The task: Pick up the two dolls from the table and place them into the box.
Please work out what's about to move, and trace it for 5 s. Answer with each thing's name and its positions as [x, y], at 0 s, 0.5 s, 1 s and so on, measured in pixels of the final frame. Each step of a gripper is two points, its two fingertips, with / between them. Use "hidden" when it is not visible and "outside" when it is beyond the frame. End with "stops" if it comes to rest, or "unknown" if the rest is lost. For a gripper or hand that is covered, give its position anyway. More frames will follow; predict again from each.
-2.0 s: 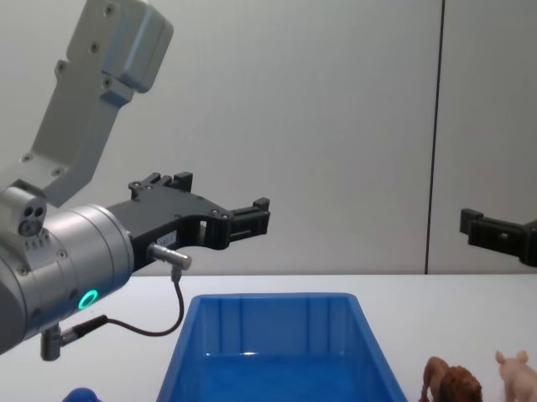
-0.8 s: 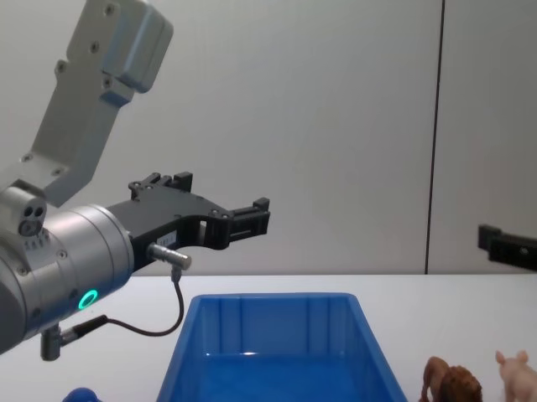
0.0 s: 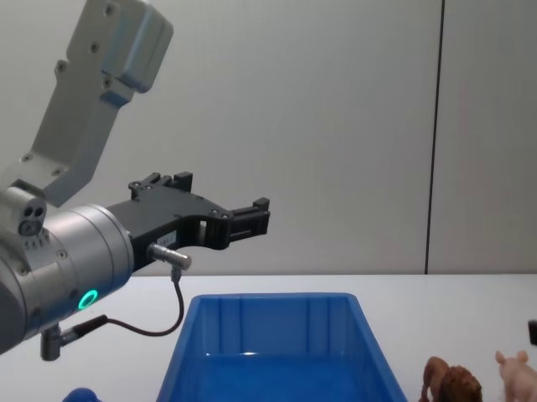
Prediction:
pink toy pig: [523, 383] [523, 383] [523, 383] [522, 376] [516, 334] [493, 257] [415, 242] [322, 351] [245, 386] stops
right gripper: [533, 332]/[535, 312] outside outside outside [515, 366]/[534, 351] [486, 286]/[513, 274] [409, 249]/[439, 238] [336, 278]/[373, 263] [333, 285]/[390, 263] [391, 294]/[452, 273] [423, 330]/[481, 309]

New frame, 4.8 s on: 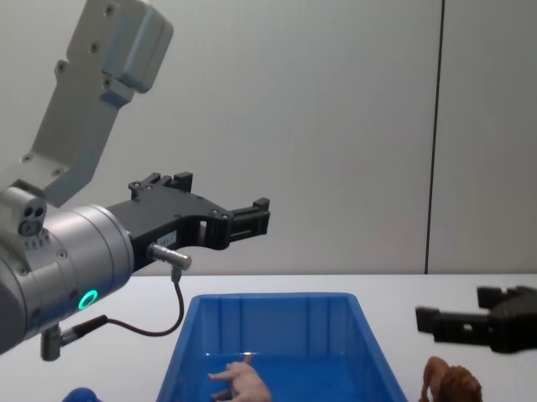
pink toy pig: [245, 386] [245, 386] [245, 386] [245, 386] [245, 386] [245, 386] [256, 385] [264, 383] stops
brown toy lion: [451, 388] [451, 387] [451, 386] [448, 371] [429, 312] [383, 249] [287, 332] [240, 397] stops
left gripper: [185, 180]/[263, 207] [185, 180]/[263, 207] [185, 180]/[263, 207] [185, 180]/[263, 207] [185, 180]/[263, 207] [185, 180]/[263, 207] [185, 180]/[263, 207] [185, 180]/[263, 207] [185, 180]/[263, 207] [165, 192]/[243, 220] [112, 244]/[194, 271]
right gripper: [421, 319]/[482, 297] [427, 345]/[478, 326] [432, 371]/[473, 355] [432, 370]/[467, 356] [415, 309]/[449, 295] [371, 245]/[406, 231] [328, 252]/[374, 235] [348, 264]/[404, 244] [406, 269]/[463, 246] [435, 271]/[492, 248] [443, 271]/[499, 249]

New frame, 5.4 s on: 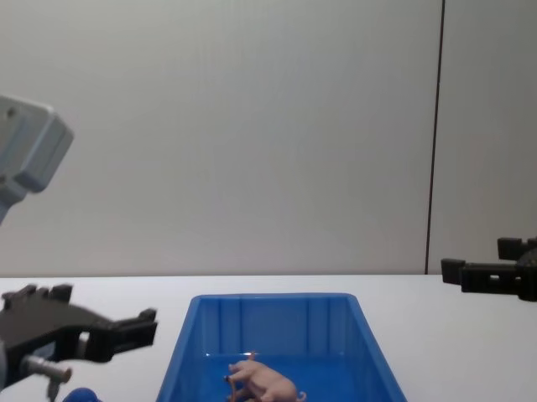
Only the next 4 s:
pink toy pig: [264, 383] [264, 383] [264, 383] [264, 383] [264, 383] [264, 383] [265, 383] [271, 382] [275, 381]
blue round toy figure: [82, 400] hidden [82, 400] [83, 400] [87, 389] [108, 327] [162, 280] [194, 326] [219, 363]
left gripper: [65, 292]/[150, 317] [39, 348]/[124, 373] [34, 383]/[118, 398] [50, 396]/[112, 400] [67, 390]/[109, 392] [88, 327]/[129, 337] [143, 264]/[184, 276] [177, 234]/[236, 257] [203, 211]/[278, 241]

